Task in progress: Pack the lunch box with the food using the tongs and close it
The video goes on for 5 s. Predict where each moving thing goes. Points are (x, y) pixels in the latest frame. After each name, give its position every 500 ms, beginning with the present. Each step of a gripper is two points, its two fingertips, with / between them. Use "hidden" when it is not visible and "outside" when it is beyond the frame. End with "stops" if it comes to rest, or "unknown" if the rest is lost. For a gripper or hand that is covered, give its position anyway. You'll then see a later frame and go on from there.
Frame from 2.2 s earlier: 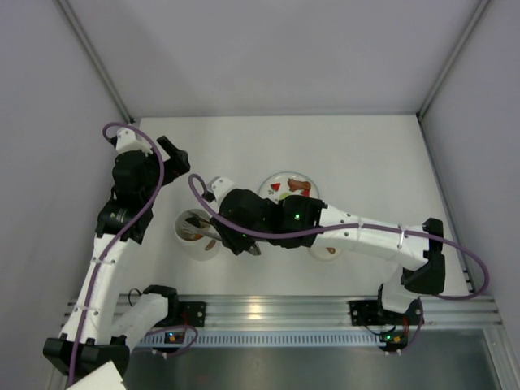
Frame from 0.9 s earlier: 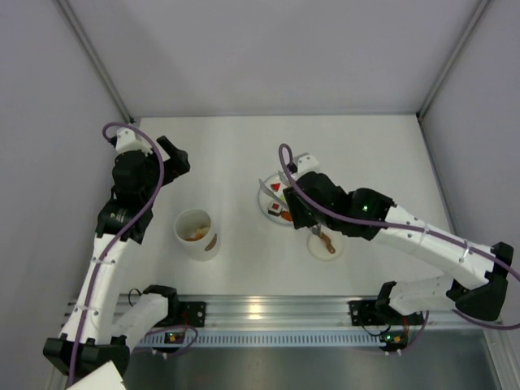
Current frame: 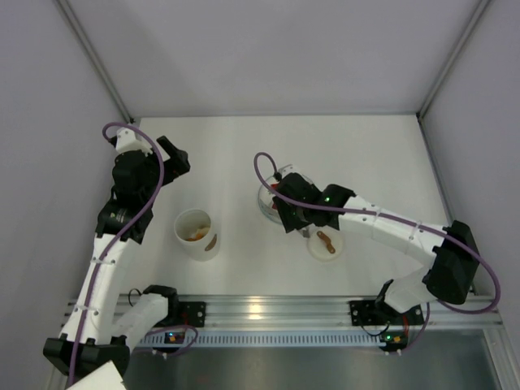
metal tongs: (288, 214) (288, 216) (288, 217) (283, 200) (245, 214) (225, 229) (225, 232) (254, 224) (309, 217) (313, 225) (315, 232)
sushi roll with red centre: (275, 209) (275, 209) (275, 207) (267, 185) (223, 199) (199, 214) (201, 225) (204, 229) stops
right gripper: (285, 220)/(296, 210) (286, 222)/(296, 213) (287, 222)/(295, 214) (284, 207)/(291, 198) (247, 223)/(254, 212) (227, 237)/(232, 226) (225, 241)/(232, 228) (253, 234)/(262, 222) (306, 226)/(319, 217) (309, 233)/(322, 225) (309, 239)/(322, 231)

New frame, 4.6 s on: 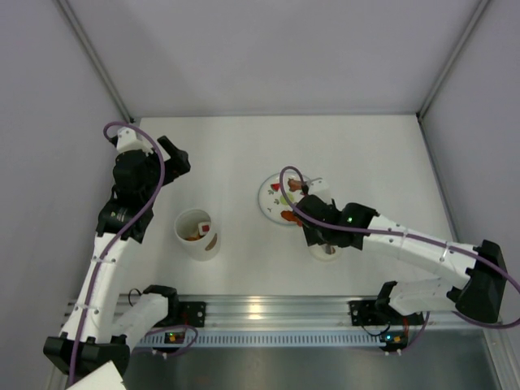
metal tongs: (314, 226) (315, 233) (317, 235) (316, 240) (317, 242) (319, 243) (318, 238) (316, 232) (306, 221) (275, 221) (248, 233)
red toy shrimp: (302, 214) (302, 214) (302, 214) (302, 214) (302, 214) (302, 214) (302, 213) (302, 209) (289, 195) (240, 197) (212, 214)
right gripper: (309, 233)/(322, 225) (310, 240)/(323, 232) (312, 242)/(325, 235) (311, 247)/(324, 239) (312, 249)/(325, 242) (314, 250)/(327, 243) (314, 246)/(325, 239) (313, 240)/(323, 233) (305, 230)/(314, 223) (279, 232)/(287, 222) (252, 242)/(258, 232)

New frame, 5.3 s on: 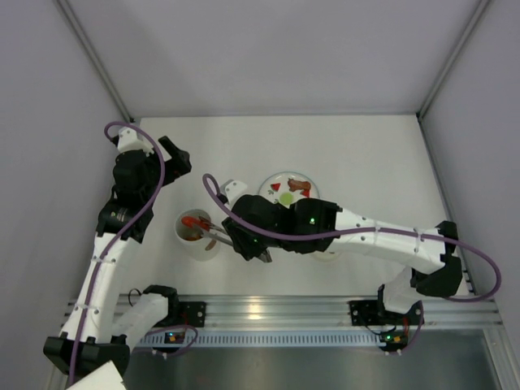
metal tongs: (232, 240) (228, 238) (257, 224) (309, 217) (308, 225) (307, 225) (304, 220) (298, 209) (297, 205) (287, 195) (240, 212)
red toy shrimp: (195, 223) (192, 237) stops
orange fried chicken piece: hidden hidden hidden (290, 216) (291, 216) (294, 215) (291, 212) (282, 204) (280, 200) (266, 187) (207, 208)
right gripper: (236, 248)/(240, 238) (231, 248)/(237, 234) (258, 235)/(267, 221) (307, 225)/(318, 215) (305, 232)/(315, 222) (307, 231)/(315, 222) (306, 226)/(312, 218) (301, 216)/(307, 208) (299, 212)/(305, 204) (292, 203)/(297, 194) (244, 219)/(249, 210)

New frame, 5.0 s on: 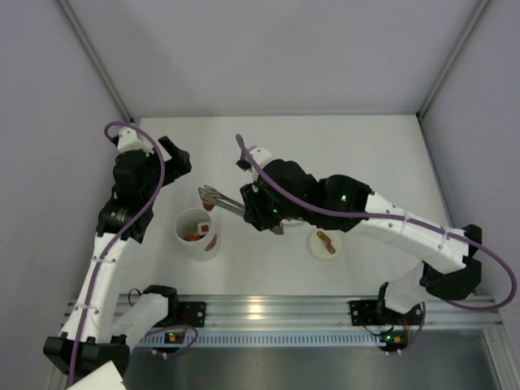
metal tongs: (241, 210) (238, 218) (265, 213) (302, 207) (297, 207) (299, 206) (284, 204) (260, 203) (235, 219) (231, 223) (237, 216)
round green slice: hidden hidden hidden (286, 198) (286, 198) (288, 198) (268, 193) (235, 187) (206, 206) (200, 219) (202, 221)
right gripper: (246, 218)/(250, 209) (242, 225)/(247, 215) (266, 220)/(274, 210) (297, 214)/(309, 205) (293, 213)/(304, 204) (297, 212)/(306, 203) (284, 211)/(292, 202) (264, 211)/(270, 200) (237, 227)/(243, 216) (233, 232)/(239, 219) (240, 225)/(247, 211)

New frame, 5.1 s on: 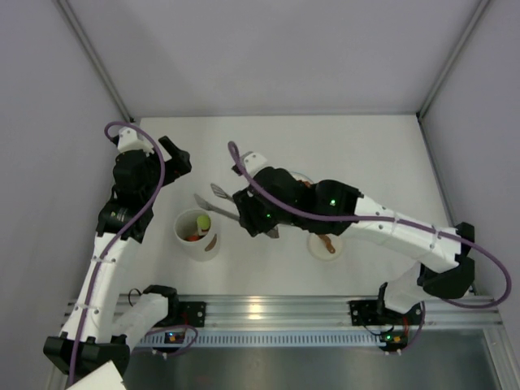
metal tongs: (239, 214) (274, 204) (309, 194) (307, 196) (303, 199) (303, 202) (304, 204) (305, 203) (306, 200) (304, 200) (301, 203)
brown meat slice: (299, 185) (299, 185) (299, 185) (294, 187) (287, 190) (285, 191) stops
right gripper: (242, 223)/(249, 209) (274, 211)/(282, 199) (307, 199)/(316, 189) (306, 202)/(314, 193) (304, 206)/(311, 196) (304, 208)/(311, 198) (305, 210)/(312, 201) (307, 209)/(313, 201) (308, 206)/(314, 199) (306, 206)/(313, 199) (301, 209)/(309, 200)

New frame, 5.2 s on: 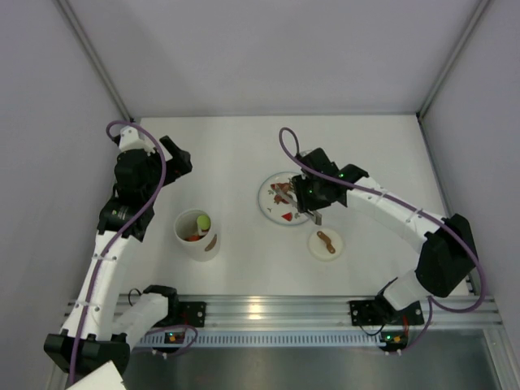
metal tongs: (300, 204) (298, 206) (296, 206) (293, 210) (288, 212) (288, 209) (290, 206) (296, 200) (296, 206) (292, 215) (291, 216)
brown meat slice: (282, 193) (278, 194) (274, 194) (270, 197) (267, 200) (273, 198) (277, 198) (277, 199) (277, 199) (270, 198) (270, 198)
right gripper: (300, 210)/(308, 200) (298, 212)/(306, 203) (297, 213)/(303, 206) (293, 216)/(300, 209) (289, 219)/(295, 211) (289, 216)/(295, 208) (290, 212)/(296, 203) (295, 208)/(303, 196) (295, 213)/(302, 202) (292, 222)/(299, 212) (291, 223)/(298, 213)

